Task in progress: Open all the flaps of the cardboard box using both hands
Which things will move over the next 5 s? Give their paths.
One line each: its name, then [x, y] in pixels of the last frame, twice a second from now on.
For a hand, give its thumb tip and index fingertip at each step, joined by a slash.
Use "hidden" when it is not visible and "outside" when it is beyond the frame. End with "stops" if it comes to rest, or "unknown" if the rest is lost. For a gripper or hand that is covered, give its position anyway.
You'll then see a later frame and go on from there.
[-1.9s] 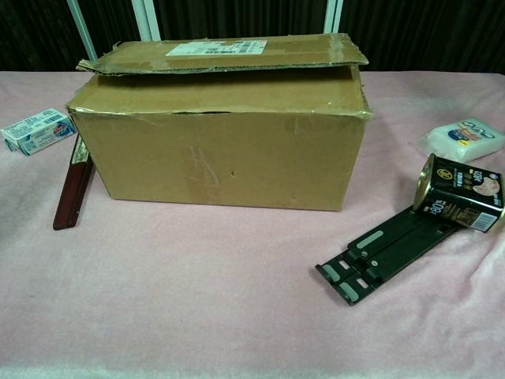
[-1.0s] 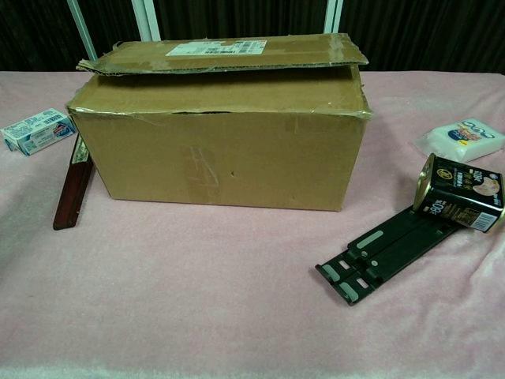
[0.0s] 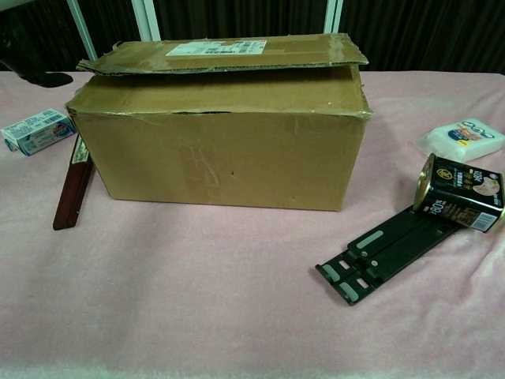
left robot hand: [71, 79]/[49, 77] [115, 73]/[107, 67] outside outside outside outside outside outside outside outside outside
right robot hand: outside outside outside outside outside outside [422, 41]/[430, 20] [334, 15]/[347, 9] [313, 31]/[319, 26] [296, 40]/[305, 42] [280, 34]/[292, 37]

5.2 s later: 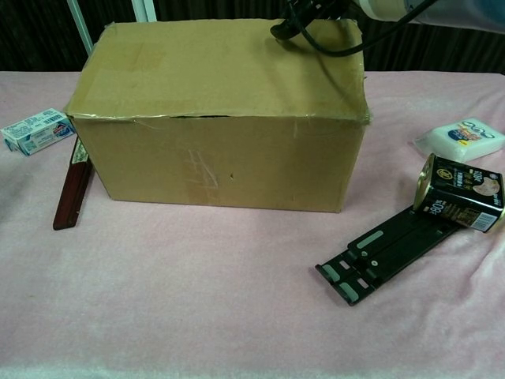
brown cardboard box: [220, 121] [206, 118] [206, 118] [205, 118] [203, 118] [203, 118] [203, 118] [205, 118] [209, 120] [213, 132] [212, 150]
right robot hand: [273, 32]/[286, 33] [232, 2]/[246, 3] outside [216, 3]/[230, 3] [194, 13]/[209, 9] [186, 0]/[201, 2] outside [215, 6]/[215, 5] [287, 19]/[262, 14] [314, 48]/[271, 38] [356, 46]/[315, 35]

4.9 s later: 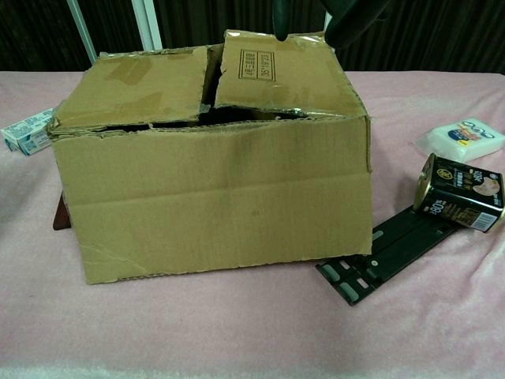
brown cardboard box: [212, 150] [212, 150] [212, 150] [212, 150] [212, 150] [201, 152] [196, 152] stops
left robot hand: outside outside outside [85, 8]/[154, 9] [207, 39]/[246, 65] [210, 73]/[221, 101] [197, 44]/[212, 67] [188, 11]/[197, 37] outside outside outside
right robot hand: [335, 42]/[281, 38] [421, 59]/[418, 28] outside outside outside outside outside outside outside outside outside

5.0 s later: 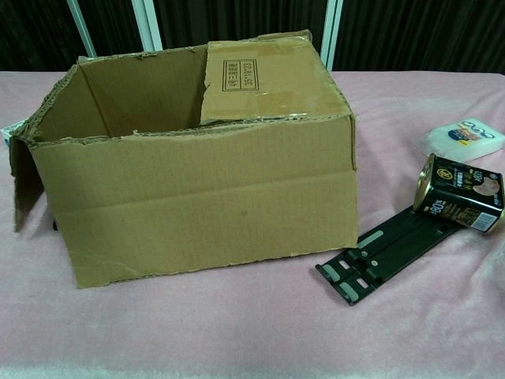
brown cardboard box: [196, 152] [196, 152] [196, 152] [196, 152] [196, 152] [196, 152] [197, 151] [200, 150] [205, 149] [210, 148] [211, 148]
right robot hand: outside outside [477, 68]/[456, 49] [278, 92]/[238, 89] [206, 94]/[183, 104] [211, 89]/[197, 100] [225, 81]/[205, 88] [241, 47]/[213, 54] [273, 26]/[233, 30] [297, 11]/[248, 15] [308, 6]/[252, 12]

